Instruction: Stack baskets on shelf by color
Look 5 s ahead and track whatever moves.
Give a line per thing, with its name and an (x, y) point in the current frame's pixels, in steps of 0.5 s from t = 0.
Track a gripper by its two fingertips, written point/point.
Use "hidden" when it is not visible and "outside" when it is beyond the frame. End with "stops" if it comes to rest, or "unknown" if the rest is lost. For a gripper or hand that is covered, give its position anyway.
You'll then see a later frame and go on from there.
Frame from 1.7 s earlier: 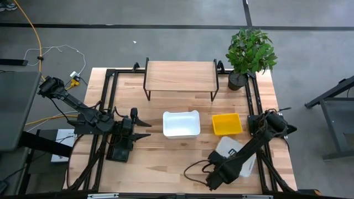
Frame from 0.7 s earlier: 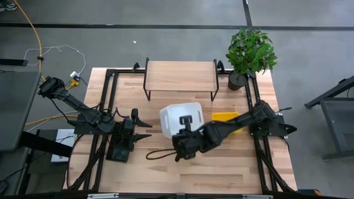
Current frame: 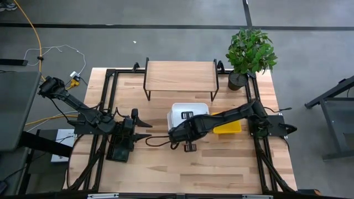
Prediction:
white plastic basket: (190, 118) (189, 119) (187, 120) (187, 120) (187, 121) (187, 121) (187, 121) (188, 125) (188, 127) stops
robot's right gripper: (184, 132)/(184, 132) (185, 133)/(185, 133) (191, 133)/(191, 125) (196, 125)/(197, 118) (206, 114)/(211, 108) (203, 119)/(208, 116) (203, 117)/(203, 117) (201, 115)/(201, 115) (200, 114)/(200, 114) (199, 116)/(199, 116) (201, 122)/(205, 116)

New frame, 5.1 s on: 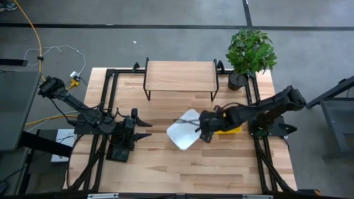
white plastic basket: (188, 129) (188, 129) (189, 130) (190, 130) (189, 124) (193, 86) (201, 65) (210, 66) (211, 69) stops
white plastic basket: (188, 130) (188, 130) (189, 130) (190, 131) (189, 125) (193, 88) (201, 67) (210, 69) (211, 72) (209, 74) (209, 74)
robot's right gripper: (202, 127)/(205, 121) (196, 147)/(195, 139) (195, 147)/(193, 140) (197, 147)/(194, 139) (193, 140)/(193, 140) (180, 102)/(180, 102) (187, 70)/(187, 70) (192, 71)/(192, 71) (195, 72)/(195, 72) (194, 70)/(198, 69) (187, 70)/(191, 67)

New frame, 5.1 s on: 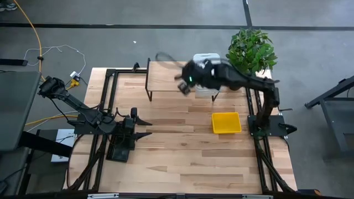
yellow plastic basket: (226, 123) (226, 123) (226, 123) (227, 121) (227, 120) (227, 119) (227, 121) (189, 130) (177, 101) (172, 82) (176, 78)
robot's right gripper: (186, 76)/(189, 73) (200, 118)/(202, 113) (222, 134)/(223, 129) (226, 136)/(225, 131) (222, 132)/(221, 127) (229, 130)/(229, 126) (227, 133)/(227, 130) (191, 140)/(191, 140) (163, 107)/(163, 107) (170, 86)/(170, 86) (172, 84)/(172, 84)

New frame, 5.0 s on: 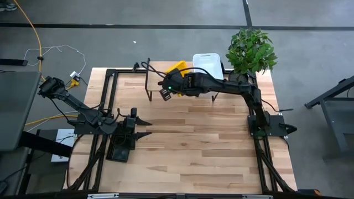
robot's right gripper: (172, 84)/(172, 84) (172, 84)/(173, 83) (171, 82)/(177, 79) (166, 93)/(169, 87) (182, 97)/(182, 97) (181, 91)/(181, 91) (171, 92)/(171, 92) (162, 88)/(162, 88) (156, 92)/(156, 92) (160, 87)/(160, 87) (164, 80)/(164, 80)

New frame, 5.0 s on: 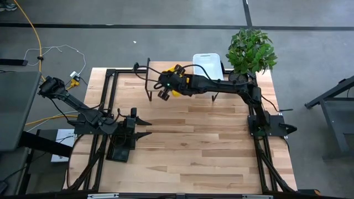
robot's right gripper: (164, 80)/(164, 80) (163, 73)/(163, 73) (157, 77)/(157, 77) (161, 80)/(161, 80) (166, 73)/(166, 73) (158, 72)/(158, 72) (167, 76)/(167, 76) (166, 70)/(166, 70) (177, 94)/(177, 94) (196, 124)/(196, 124) (199, 127)/(199, 127)

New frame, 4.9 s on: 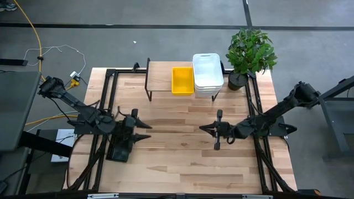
black plastic basket: (119, 147) (119, 147) (118, 147) (122, 139) (133, 121) (144, 102) (152, 92) (160, 83) (161, 81) stops
robot's left gripper: (153, 127)/(152, 135) (126, 138)/(129, 144) (110, 140)/(114, 145) (109, 145)/(113, 149) (116, 144)/(117, 145) (135, 106)/(135, 106) (148, 80)/(148, 80) (155, 84)/(155, 84) (154, 82)/(154, 82) (152, 79)/(155, 80) (151, 74)/(156, 75)

